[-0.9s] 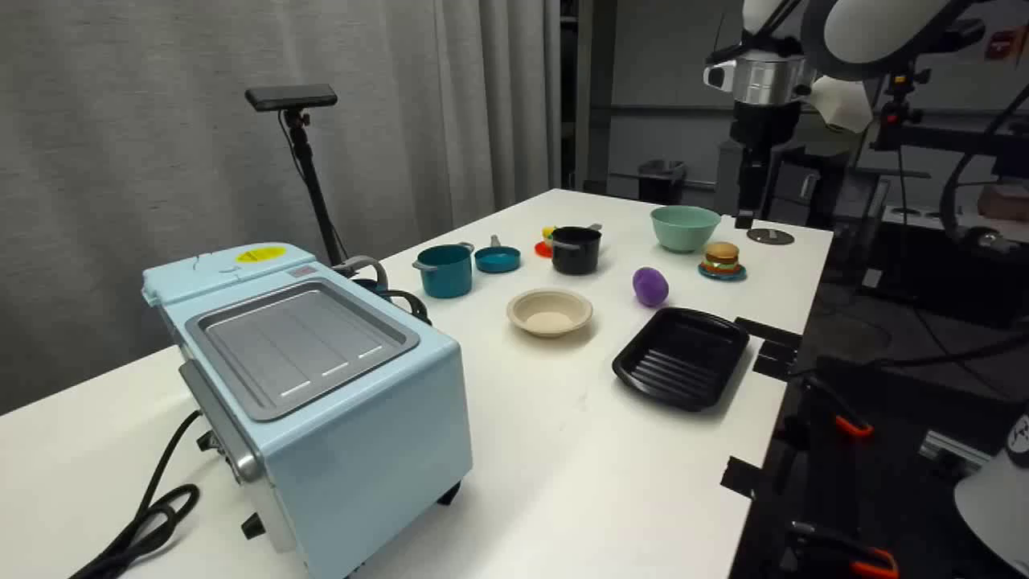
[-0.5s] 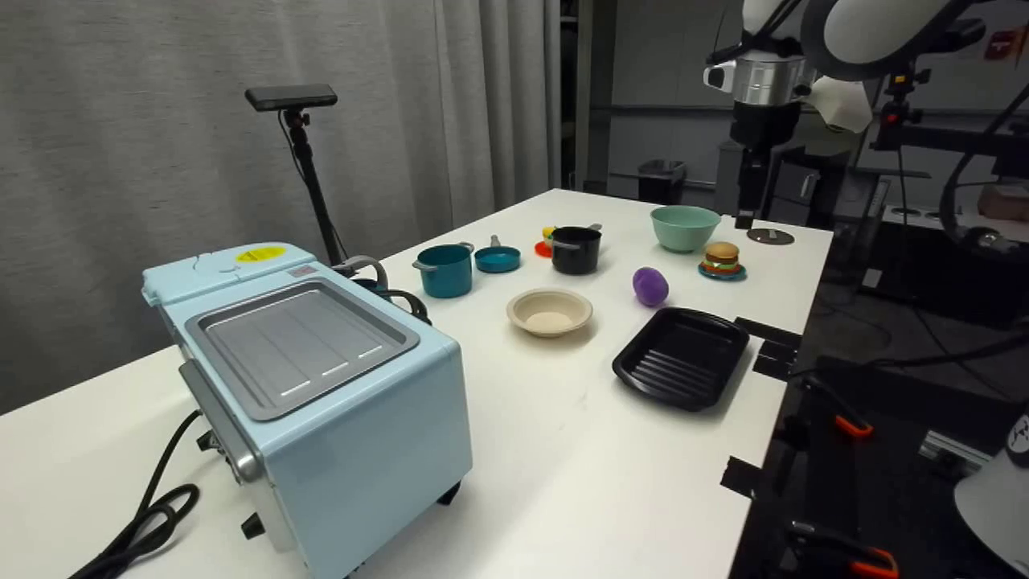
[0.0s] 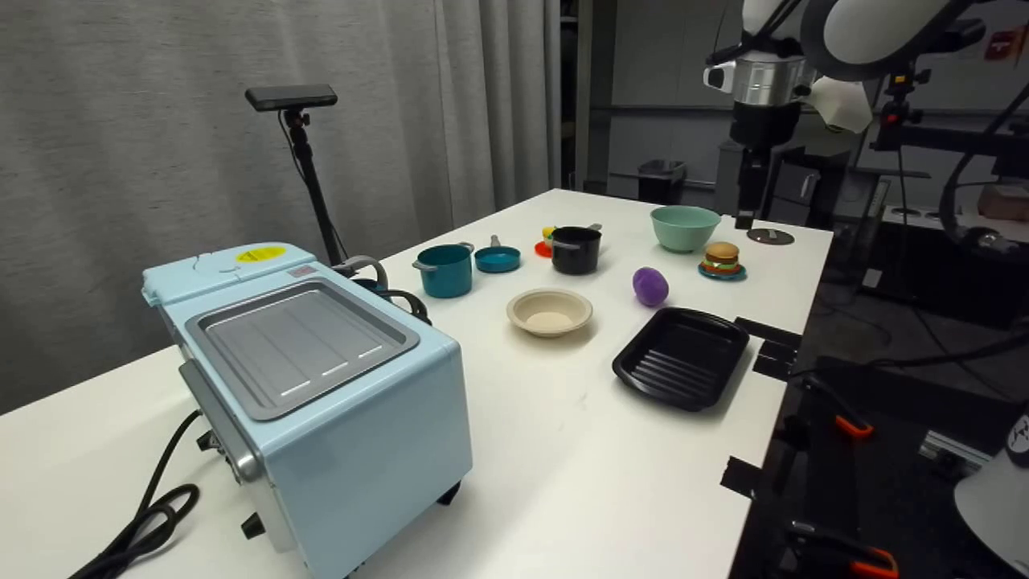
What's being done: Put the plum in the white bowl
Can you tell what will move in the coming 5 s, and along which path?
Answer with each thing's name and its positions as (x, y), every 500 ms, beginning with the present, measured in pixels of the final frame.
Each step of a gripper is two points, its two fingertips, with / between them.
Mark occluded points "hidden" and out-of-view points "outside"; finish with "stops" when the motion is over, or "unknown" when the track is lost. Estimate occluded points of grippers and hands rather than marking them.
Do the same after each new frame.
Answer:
purple toy plum: (650, 286) (650, 286) (650, 286) (650, 286) (650, 286) (653, 286) (658, 286) (650, 272) (622, 230) (575, 188) (549, 189)
gripper: (745, 195)/(742, 225) (730, 188)/(724, 216) (692, 195)/(680, 218) (652, 220)/(636, 241) (635, 250)/(617, 272) (646, 267)/(629, 293) (662, 269)/(648, 295) (656, 274)/(649, 286) (626, 226)/(621, 232) (577, 184)/(571, 188) (549, 185)/(543, 187)

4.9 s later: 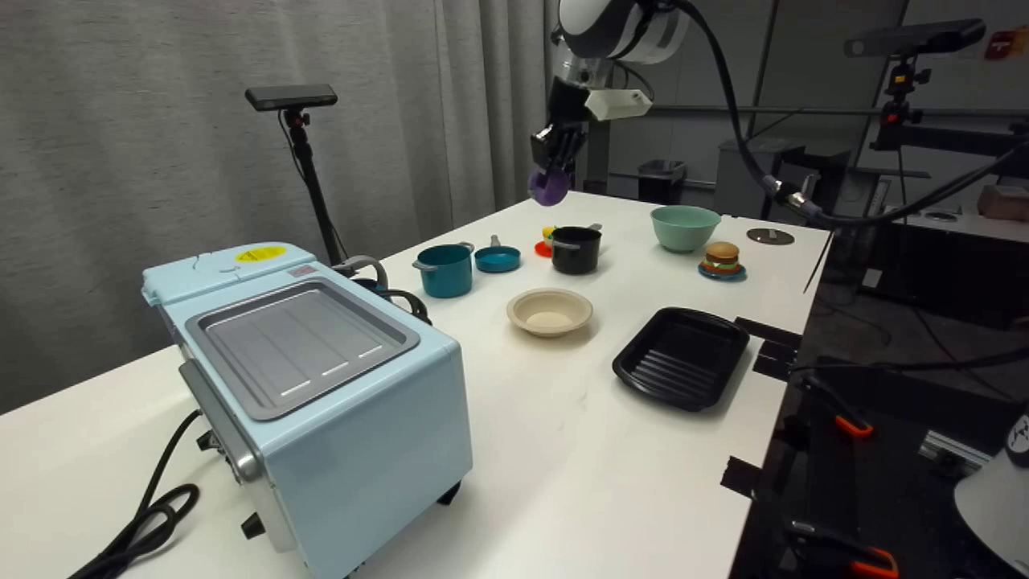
purple toy plum: (548, 187) (554, 206) (535, 244) (512, 283) (510, 287) (528, 293) (540, 302) (541, 308) stops
gripper: (551, 183)/(544, 185) (556, 204)/(550, 205) (570, 223)/(564, 224) (514, 283)/(508, 285) (512, 284)/(505, 287) (530, 285)/(523, 289) (546, 298)/(532, 307) (560, 265)/(534, 281) (579, 229)/(554, 242) stops

